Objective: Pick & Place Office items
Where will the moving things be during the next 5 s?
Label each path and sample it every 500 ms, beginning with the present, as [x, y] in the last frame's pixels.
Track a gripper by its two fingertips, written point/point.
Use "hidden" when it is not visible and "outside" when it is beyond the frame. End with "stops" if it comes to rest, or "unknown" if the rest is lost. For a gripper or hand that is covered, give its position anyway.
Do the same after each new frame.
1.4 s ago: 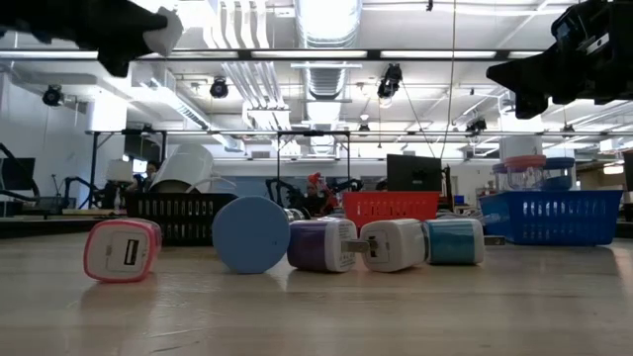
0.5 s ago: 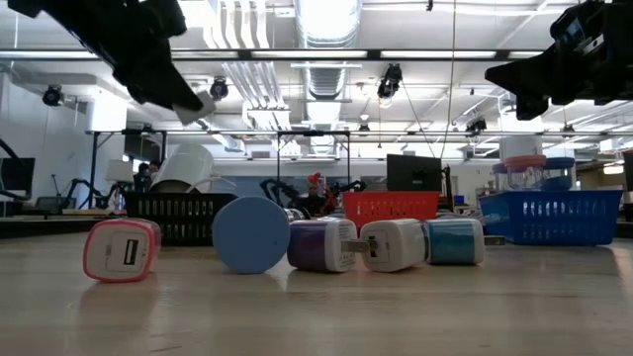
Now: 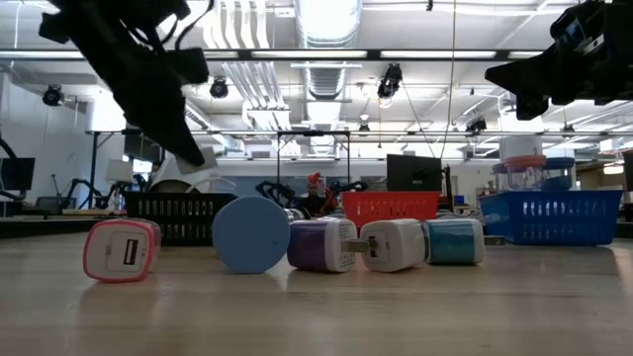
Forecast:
robot's left gripper: [202, 165]/[202, 164] [199, 207]/[198, 211] [199, 211]/[199, 215] [215, 183]/[214, 184] [235, 71]/[235, 69] [207, 47]/[207, 47] [183, 66]/[183, 66] [172, 80]/[172, 80] [175, 79]/[175, 79] [223, 86]/[220, 83] [264, 117]/[222, 115]

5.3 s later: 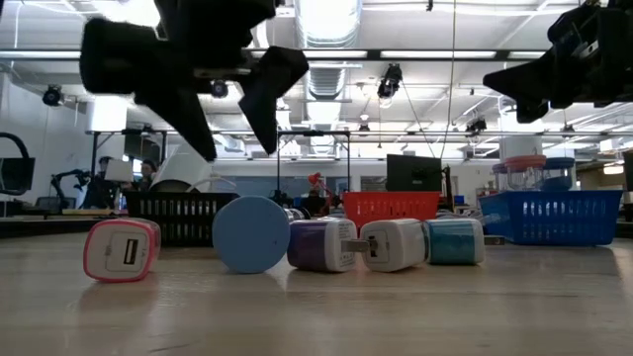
light blue hourglass: [251, 234] [251, 234] [251, 234] [249, 233] [242, 219] [221, 150] [200, 80] [182, 28] [179, 46] [181, 56] [207, 27]
robot's left gripper: [274, 151]/[215, 160] [282, 190]/[219, 210] [278, 221]/[215, 241] [263, 246]/[214, 260] [248, 245]/[195, 257] [261, 140]/[214, 148] outside [197, 60]/[180, 47] [182, 96]/[172, 88] [184, 93]/[177, 85] [202, 63]/[196, 55]
robot's right gripper: [483, 82]/[483, 82] [481, 85]/[481, 85] [481, 85]/[481, 85] [481, 85]/[481, 85] [481, 85]/[481, 85] [481, 83]/[481, 83] [481, 81]/[481, 81] [481, 81]/[481, 81] [481, 76]/[481, 76] [478, 82]/[478, 82] [470, 56]/[466, 61]

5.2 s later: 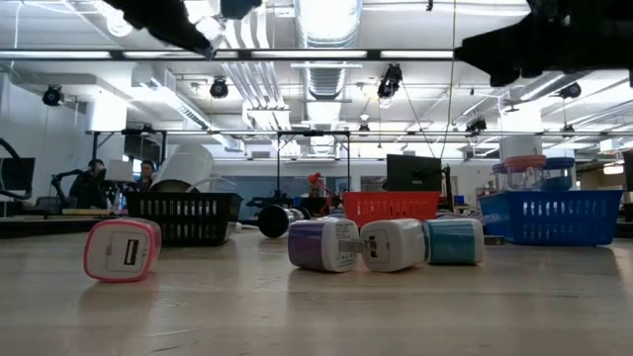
light blue hourglass: [220, 20] [261, 41] [291, 58] [300, 66] [300, 67] [299, 69] [300, 71] [305, 70] [334, 58] [386, 47] [421, 49]
robot's left gripper: [215, 55]/[209, 49] [253, 58]/[249, 54] [279, 86]/[274, 89] [283, 90]/[279, 93] [283, 91]/[278, 95] [281, 92]/[277, 96] [282, 93]/[277, 96] [278, 76]/[272, 75] [233, 55]/[228, 43] [203, 62]/[203, 61] [193, 77]/[193, 77]
robot's right gripper: [459, 46]/[451, 54] [415, 20]/[403, 26] [366, 37]/[355, 36] [341, 39]/[330, 38] [317, 51]/[309, 49] [318, 59]/[314, 58] [317, 58]/[314, 57] [321, 60]/[317, 60] [356, 46]/[350, 51] [407, 35]/[397, 45] [437, 37]/[428, 51]

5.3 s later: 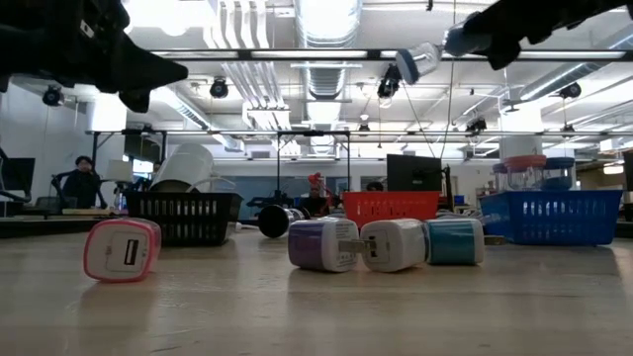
light blue hourglass: [442, 50] [515, 48] [553, 85] [573, 125] [575, 144] [577, 150] [580, 154] [580, 159] [574, 172] [571, 191] [567, 194]
robot's right gripper: [464, 31]/[453, 47] [534, 21]/[517, 42] [584, 62]/[567, 76] [592, 111]/[579, 114] [588, 129]/[575, 128] [595, 130]/[581, 130] [589, 136]/[576, 136] [594, 136]/[578, 138] [585, 154]/[571, 155] [587, 176]/[571, 176] [581, 178]/[565, 179]

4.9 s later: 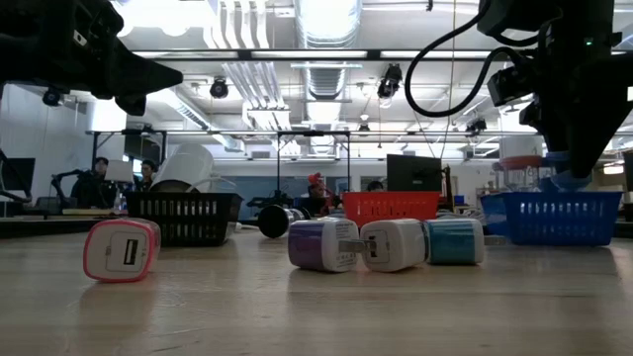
light blue hourglass: [568, 195] [564, 192] [575, 192] [585, 193] [585, 193] [585, 193] [585, 193] [585, 193] [585, 193] [585, 188] [581, 185]
robot's right gripper: [582, 178]/[565, 179] [574, 170]/[557, 172] [572, 170]/[556, 171] [576, 171]/[552, 172] [556, 132]/[539, 142] [594, 120]/[592, 138] [615, 148]/[620, 158] [622, 151]/[626, 160] [621, 161]/[621, 165] [624, 152]/[619, 156] [617, 151]/[612, 157]

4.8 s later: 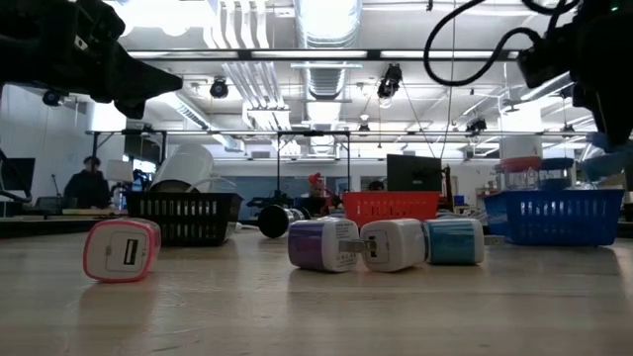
light blue hourglass: [584, 181] [578, 190] [562, 192] [548, 194] [546, 195] stops
blue plastic basket: [553, 218] [552, 218] [550, 218] [547, 218] [544, 218] [541, 218] stops
red hourglass: [521, 198] [517, 198] [516, 198] [515, 198] [512, 198] stops
dark blue hourglass: [555, 198] [552, 198] [549, 198] [546, 198] [544, 198] stops
robot's left gripper: [182, 84]/[182, 83] [183, 88]/[182, 88] [184, 93]/[184, 92] [184, 93]/[184, 93] [184, 93]/[184, 93] [184, 93]/[184, 92] [180, 68]/[180, 67] [179, 68]/[179, 68] [180, 77]/[180, 77] [182, 87]/[181, 87] [181, 90]/[181, 90]
robot's right gripper: [621, 144]/[616, 150] [606, 158]/[600, 163] [584, 153]/[572, 157] [559, 156]/[542, 160] [553, 148]/[531, 152] [461, 54]/[452, 68] [481, 11]/[476, 18] [515, 27]/[515, 27] [507, 73]/[507, 73] [503, 90]/[503, 90] [500, 91]/[500, 91]

